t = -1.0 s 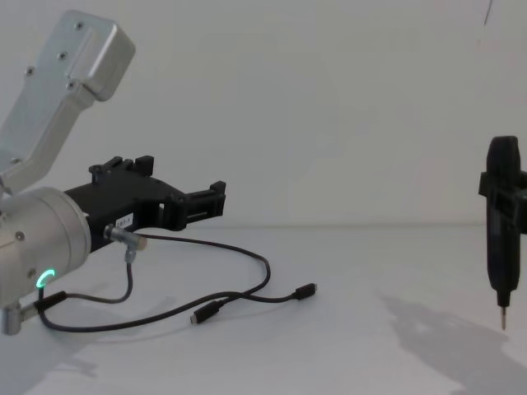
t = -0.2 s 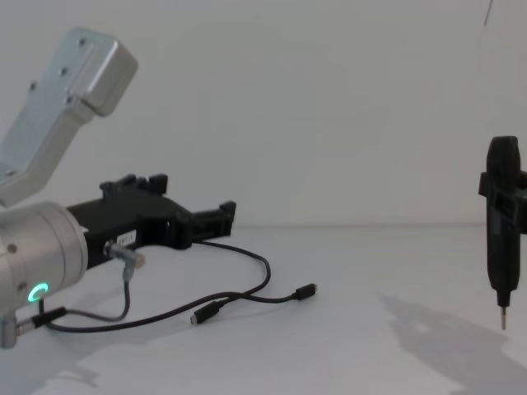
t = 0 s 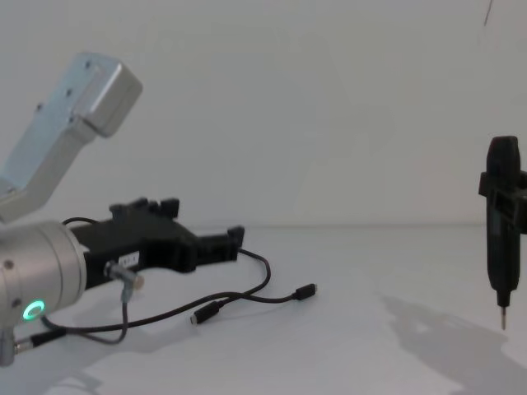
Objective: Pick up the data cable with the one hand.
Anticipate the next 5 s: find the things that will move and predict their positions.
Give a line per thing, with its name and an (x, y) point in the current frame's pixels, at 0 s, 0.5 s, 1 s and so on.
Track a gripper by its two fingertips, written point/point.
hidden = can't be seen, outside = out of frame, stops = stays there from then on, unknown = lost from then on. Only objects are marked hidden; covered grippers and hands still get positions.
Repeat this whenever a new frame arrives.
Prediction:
black data cable: (164, 276) (164, 276) (164, 276) (164, 276) (164, 278) (165, 279) (168, 279) (191, 271) (214, 271) (224, 273) (225, 275)
left gripper: (174, 208)/(239, 238) (191, 282)/(246, 314) (184, 289)/(231, 318) (195, 281)/(236, 309) (210, 297)/(237, 319) (220, 309)/(232, 323) (228, 303)/(231, 308) (263, 263)/(268, 268) (292, 262)/(297, 267) (304, 266)/(309, 271) (306, 267)/(311, 273)
right gripper: (483, 184)/(516, 184) (483, 184)/(516, 184) (483, 184)/(516, 184) (483, 184)/(516, 184) (483, 184)/(516, 184) (483, 184)/(516, 184) (483, 184)/(516, 184) (483, 184)/(516, 184) (481, 144)/(512, 147) (477, 89)/(505, 96) (467, 86)/(496, 93)

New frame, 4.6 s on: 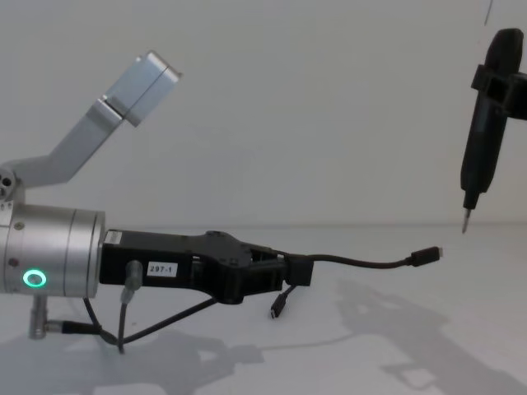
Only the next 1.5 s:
right gripper: (476, 77)/(504, 85) (465, 89)/(494, 95) (454, 100)/(484, 106) (445, 109)/(476, 114)

